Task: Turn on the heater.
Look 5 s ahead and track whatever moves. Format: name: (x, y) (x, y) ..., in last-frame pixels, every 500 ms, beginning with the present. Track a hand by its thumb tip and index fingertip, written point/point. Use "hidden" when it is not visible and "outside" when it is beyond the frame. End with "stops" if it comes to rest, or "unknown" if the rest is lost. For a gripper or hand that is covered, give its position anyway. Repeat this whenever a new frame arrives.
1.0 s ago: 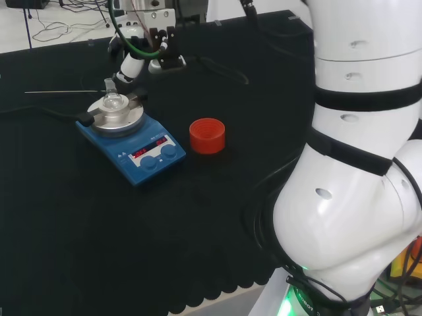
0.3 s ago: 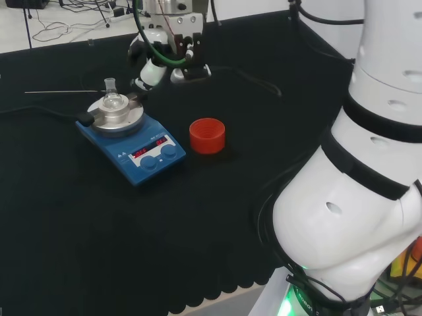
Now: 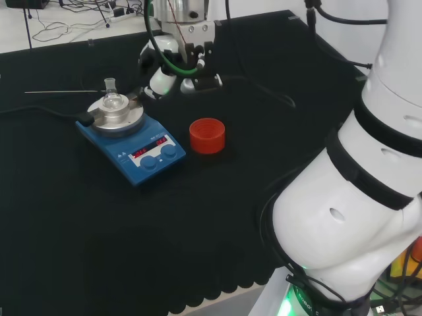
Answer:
five-fingered robot hand: (143, 95)/(141, 74) (157, 117)/(155, 99) (156, 128)/(152, 109) (159, 135)/(153, 114) (165, 140)/(156, 120) (168, 148)/(155, 130) (164, 156)/(150, 140) (161, 165)/(144, 151) (164, 168)/(146, 153) stops

